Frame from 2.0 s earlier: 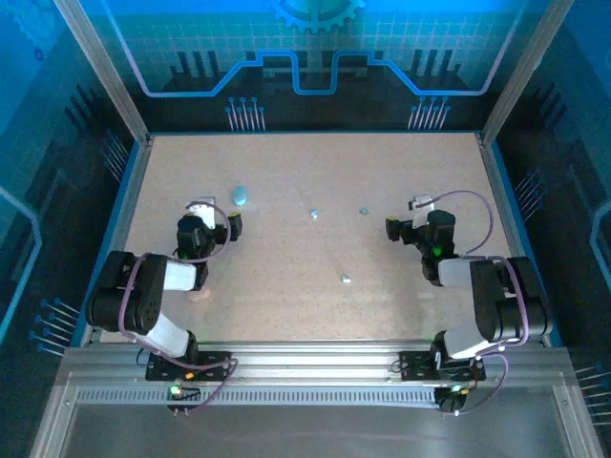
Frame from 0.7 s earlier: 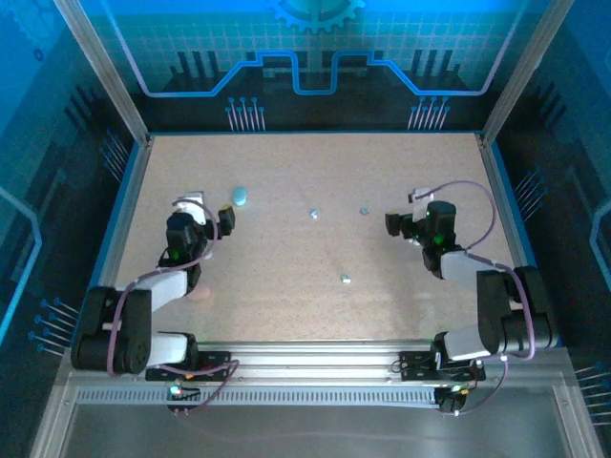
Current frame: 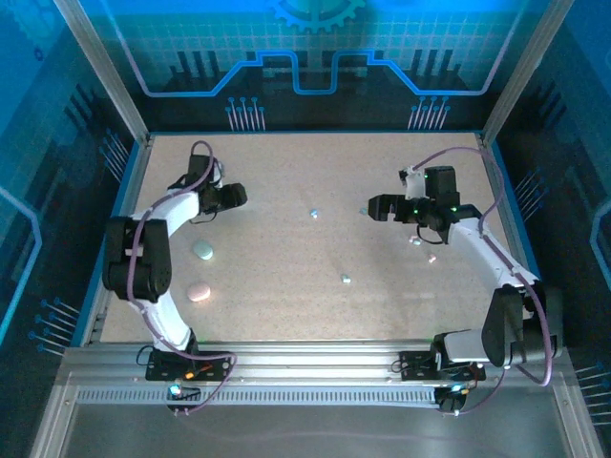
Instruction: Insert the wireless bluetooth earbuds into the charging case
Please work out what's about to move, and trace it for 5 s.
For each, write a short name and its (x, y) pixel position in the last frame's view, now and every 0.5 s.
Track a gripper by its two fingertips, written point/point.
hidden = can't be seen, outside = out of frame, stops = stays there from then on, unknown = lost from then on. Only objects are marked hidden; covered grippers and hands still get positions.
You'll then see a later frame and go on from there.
blue earbud charging case: hidden (240, 196) (241, 196) (256, 204) (287, 215) (300, 231) hidden hidden hidden (298, 275) (298, 275)
robot's left gripper: (221, 203)/(241, 197) (229, 200)/(249, 197) (234, 199)/(248, 199) (250, 206)/(261, 208) (285, 214)/(292, 221) (299, 230)/(301, 243) (296, 219)/(302, 228) (274, 251)/(286, 249) (287, 272)/(299, 268) (289, 279)/(306, 271) (257, 260)/(285, 247)
robot's right gripper: (371, 206)/(397, 207) (366, 216)/(393, 217) (368, 218)/(395, 221) (369, 222)/(396, 226) (368, 217)/(389, 226) (354, 211)/(367, 218) (343, 216)/(362, 221) (358, 237)/(380, 245) (359, 239)/(381, 248) (360, 244)/(382, 251) (324, 265)/(345, 255)

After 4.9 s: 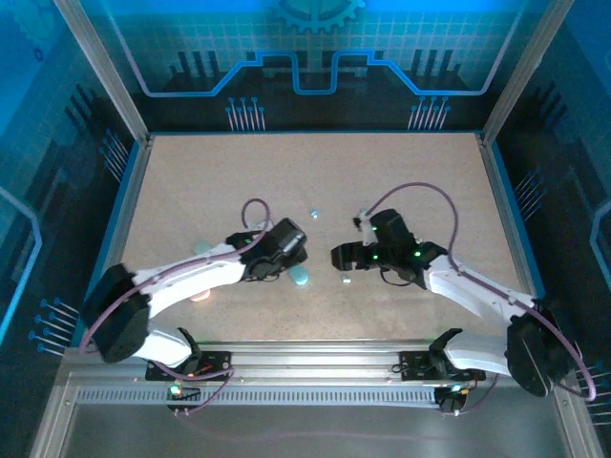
blue earbud charging case: (298, 275) (298, 275) (298, 275) (298, 265) (314, 232) (322, 224) (321, 219) (321, 214) stops
robot's left gripper: (269, 265)/(296, 252) (214, 255)/(244, 239) (213, 253)/(244, 240) (222, 247)/(252, 236) (283, 220)/(301, 221) (312, 223)/(320, 224) (314, 220)/(317, 219) (315, 215)/(317, 213) stops
robot's right gripper: (335, 255)/(357, 251) (303, 287)/(317, 267) (294, 285)/(305, 267) (297, 280)/(301, 270) (314, 238)/(317, 225) (316, 235)/(318, 221) (321, 231)/(330, 200) (327, 228)/(333, 204) (323, 223)/(329, 201) (322, 220)/(325, 205) (323, 226)/(327, 206)

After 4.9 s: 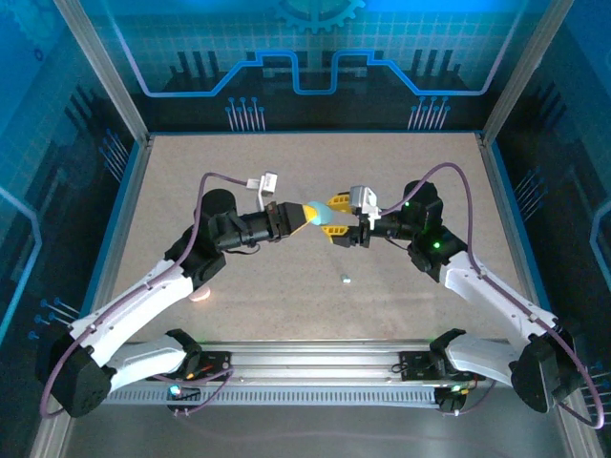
blue earbud charging case: (318, 213) (318, 213) (317, 218) (316, 222) stops
robot's left gripper: (313, 214)/(315, 213) (312, 214)/(314, 212) (312, 214)/(314, 212) (308, 216)/(316, 215) (303, 220)/(310, 246) (313, 225)/(317, 248) (313, 220)/(318, 245) (314, 221)/(318, 240) (314, 221)/(317, 235) stops
robot's right gripper: (323, 227)/(326, 207) (323, 225)/(326, 204) (321, 224)/(324, 206) (321, 227)/(322, 215) (324, 236)/(321, 224) (323, 234)/(320, 221) (324, 236)/(321, 223) (324, 236)/(321, 223) (324, 233)/(322, 215) (325, 229)/(328, 210) (324, 227)/(327, 209)

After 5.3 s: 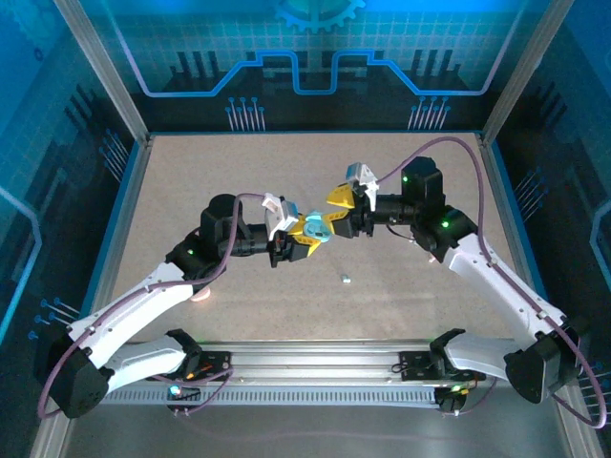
blue earbud charging case: (317, 227) (318, 228) (318, 227) (317, 227) (316, 228) (313, 228) (305, 224) (295, 220) (290, 221) stops
blue wireless earbud: hidden hidden hidden hidden hidden hidden hidden (314, 214) (314, 214) (317, 215) (321, 225)
robot's left gripper: (315, 228)/(319, 240) (316, 229)/(319, 242) (318, 227)/(322, 244) (318, 227)/(323, 244) (318, 231)/(322, 244) (315, 230)/(320, 242) (306, 225)/(312, 237) (297, 220)/(303, 232) (291, 222)/(298, 235) stops
robot's right gripper: (324, 217)/(328, 200) (317, 220)/(318, 211) (318, 218)/(318, 214) (316, 217)/(317, 214) (315, 222)/(317, 209) (344, 179)/(355, 167) (359, 203)/(369, 206) (326, 204)/(337, 206) (309, 208)/(320, 209) (312, 211)/(320, 211) (316, 223)/(321, 222)

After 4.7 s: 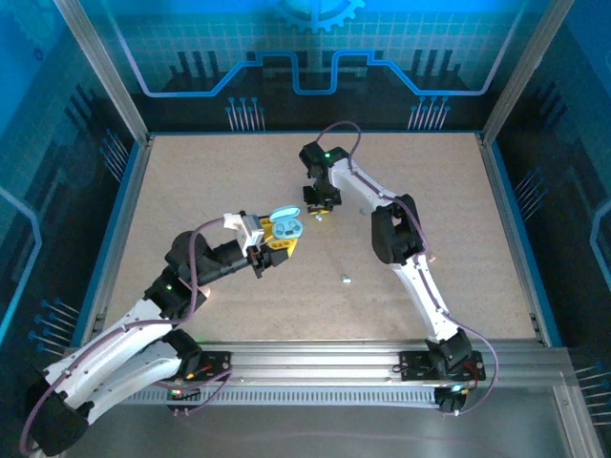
blue wireless earbud: (319, 217) (323, 230) (327, 243) (328, 243) (328, 243) (328, 243) (329, 243) (331, 245) stops
robot's right gripper: (314, 213)/(319, 212) (319, 239)/(324, 237) (321, 243)/(328, 240) (321, 240)/(329, 236) (323, 242)/(329, 239) (323, 242)/(329, 239) (323, 242)/(330, 239) (324, 242)/(329, 240) (326, 246)/(332, 243) stops

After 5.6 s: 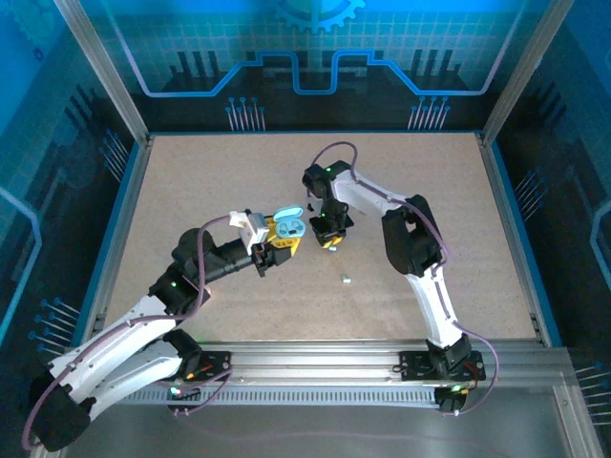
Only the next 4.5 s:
blue wireless earbud: (332, 248) (325, 224) (321, 217) (317, 210) (313, 209) (308, 213) (305, 215) stops
robot's left gripper: (291, 224)/(298, 237) (286, 218)/(294, 230) (284, 218)/(292, 227) (285, 214)/(294, 223) (289, 214)/(297, 224) (295, 218)/(302, 228) stops
robot's right gripper: (327, 246)/(332, 244) (319, 219)/(323, 220) (313, 200)/(315, 203) (314, 200)/(316, 203) (309, 201)/(311, 203) (304, 207)/(307, 208) (302, 209)/(305, 210) stops

